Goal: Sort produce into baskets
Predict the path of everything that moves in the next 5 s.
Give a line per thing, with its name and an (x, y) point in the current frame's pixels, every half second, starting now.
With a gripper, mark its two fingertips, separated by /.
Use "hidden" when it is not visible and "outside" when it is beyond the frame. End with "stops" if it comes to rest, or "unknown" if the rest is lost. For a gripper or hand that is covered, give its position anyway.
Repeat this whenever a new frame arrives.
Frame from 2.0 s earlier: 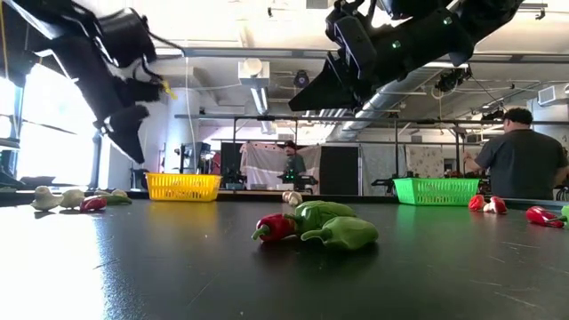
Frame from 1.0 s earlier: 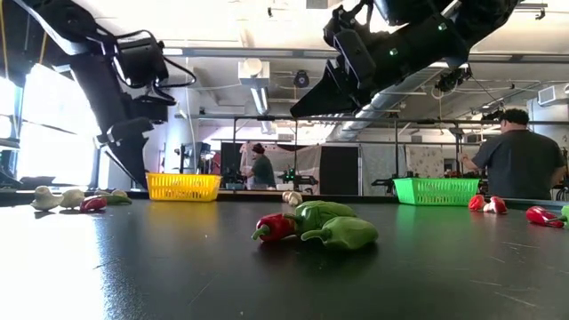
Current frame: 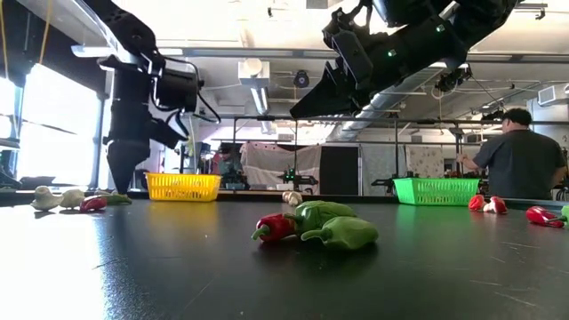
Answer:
dark green chili pepper: (114, 200) (114, 200) (156, 184) (249, 92) (255, 52) (264, 52) (274, 53) (330, 85) (417, 139) hidden hidden
left gripper: (122, 196)/(123, 190) (122, 204)/(122, 199) (168, 181)/(165, 179) (255, 80)/(252, 81) (258, 43)/(256, 46) (257, 39)/(256, 46) (257, 35)/(256, 46) (249, 38)/(249, 52) (236, 44)/(237, 60) stops
right gripper: (290, 110)/(293, 116) (290, 110)/(293, 116) (309, 130)/(313, 135) (273, 109)/(277, 117) (246, 62)/(255, 77) (256, 67)/(263, 78) (266, 71)/(271, 78) (327, 101)/(331, 104) (421, 148)/(424, 148) (436, 174)/(431, 173) (423, 160)/(418, 158)

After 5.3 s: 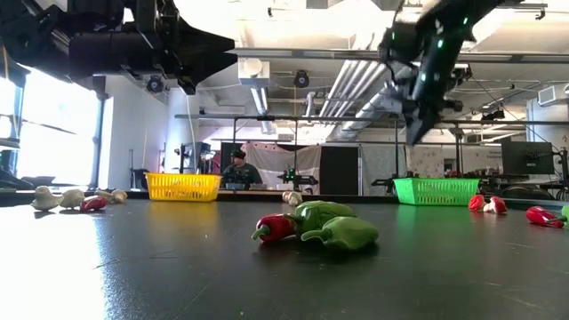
left gripper: (235, 42)/(237, 58) (235, 47)/(237, 63) (235, 53)/(237, 68) (235, 53)/(237, 68) (235, 53)/(237, 68) (235, 53)/(237, 68) (235, 53)/(237, 68) (235, 60)/(237, 74) (223, 65)/(221, 76) (211, 71)/(206, 79) (195, 54)/(188, 61)
right gripper: (412, 146)/(407, 143) (458, 135)/(455, 131) (543, 155)/(540, 150) (567, 205)/(565, 200) (567, 215)/(566, 208) (567, 203)/(557, 195) outside outside outside (539, 132)/(517, 110) (460, 130)/(447, 116)

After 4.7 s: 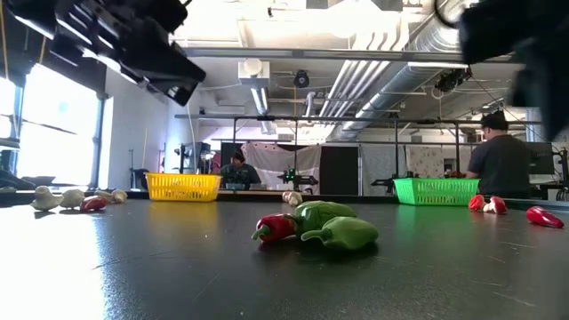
light green chili pepper: (345, 233) (345, 233) (345, 233) (345, 233) (336, 230) (406, 84) (417, 109) (424, 150) (429, 182) hidden hidden
left gripper: (206, 74)/(199, 80) (188, 41)/(180, 49) (189, 36)/(183, 44) (189, 35)/(183, 43) (190, 36)/(184, 44) (188, 41)/(182, 49) (192, 53)/(187, 61) (190, 62)/(186, 69) (180, 83)/(176, 89) (132, 146)/(128, 145) (115, 177)/(112, 174)
right gripper: (539, 132)/(517, 110) (407, 129)/(400, 120) (370, 180)/(350, 176) (373, 235)/(343, 219) (382, 246)/(364, 230) (437, 91)/(428, 83) (431, 111)/(425, 107) (431, 150)/(426, 148) (433, 179)/(427, 178) (431, 166)/(421, 165) (404, 119)/(398, 116)

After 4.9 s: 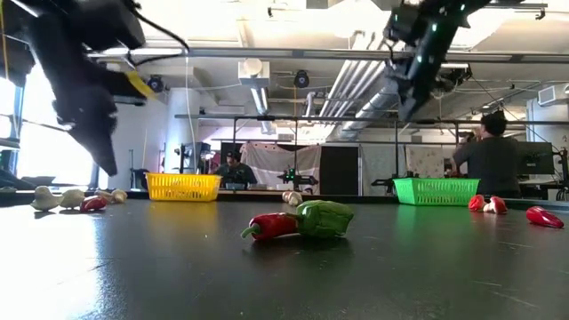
white garlic bulb: (118, 196) (118, 196) (118, 196) (118, 196) (130, 180) (166, 159) (190, 168) (189, 176) hidden hidden hidden
left gripper: (115, 175)/(111, 172) (115, 184)/(115, 181) (116, 193)/(118, 190) (116, 197)/(119, 195) (129, 180)/(130, 178) (167, 159)/(164, 158) (192, 166)/(188, 164) (193, 165)/(188, 163) (192, 131)/(187, 129) (141, 93)/(136, 92) (12, 100)/(16, 94)
right gripper: (406, 121)/(400, 118) (397, 111)/(392, 109) (388, 102)/(383, 99) (382, 96)/(378, 93) (382, 95)/(378, 93) (382, 93)/(378, 92) (384, 94)/(380, 92) (387, 98)/(382, 95) (376, 124)/(372, 120) (374, 138)/(378, 141) (378, 129)/(382, 134)

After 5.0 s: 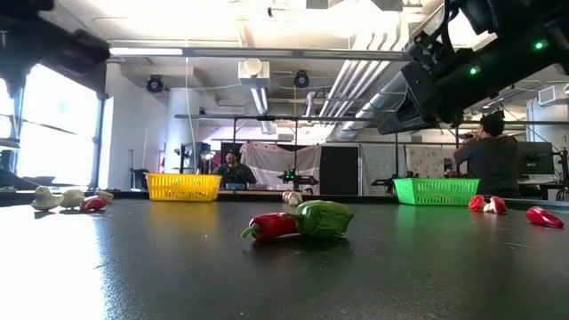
left gripper: (12, 100)/(16, 94) outside outside outside outside (174, 127)/(169, 124) (187, 133)/(181, 130) (202, 140)/(196, 138) (217, 148)/(211, 146) (232, 107)/(228, 110) (225, 74)/(221, 79)
right gripper: (378, 129)/(382, 134) (378, 129)/(382, 134) (380, 132)/(384, 137) (380, 132)/(384, 137) (380, 132)/(384, 137) (380, 132)/(384, 138) (382, 131)/(385, 136) (383, 130)/(387, 135) (385, 128)/(388, 133) (409, 147)/(408, 145) (456, 181)/(449, 178)

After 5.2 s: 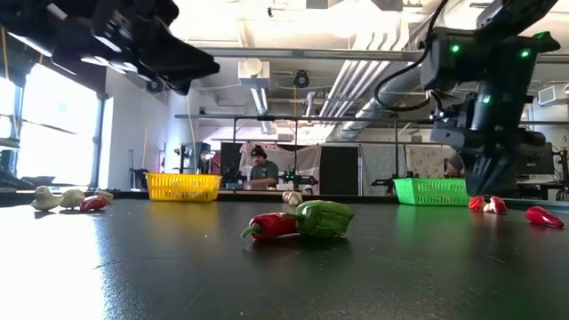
glossy red chili pepper: (543, 217) (546, 217) (554, 219) (553, 216) (491, 185) (421, 154) hidden hidden hidden hidden hidden
small orange-red pepper: (477, 204) (477, 204) (477, 204) (477, 204) (477, 204) (477, 204) (477, 204) (477, 204) (477, 204) (457, 203) (447, 204)
left gripper: (220, 66)/(216, 71) (213, 50)/(210, 56) (215, 42)/(212, 48) (215, 42)/(213, 48) (217, 39)/(214, 45) (220, 38)/(218, 44) (223, 49)/(220, 55) stops
right gripper: (478, 196)/(469, 194) (541, 210)/(526, 203) (550, 214)/(533, 205) (543, 221)/(536, 213) (469, 185)/(464, 180) (415, 159)/(411, 156) (430, 175)/(423, 173) (442, 165)/(431, 163) (490, 199)/(477, 197) (466, 206)/(461, 204) (455, 208)/(452, 205)

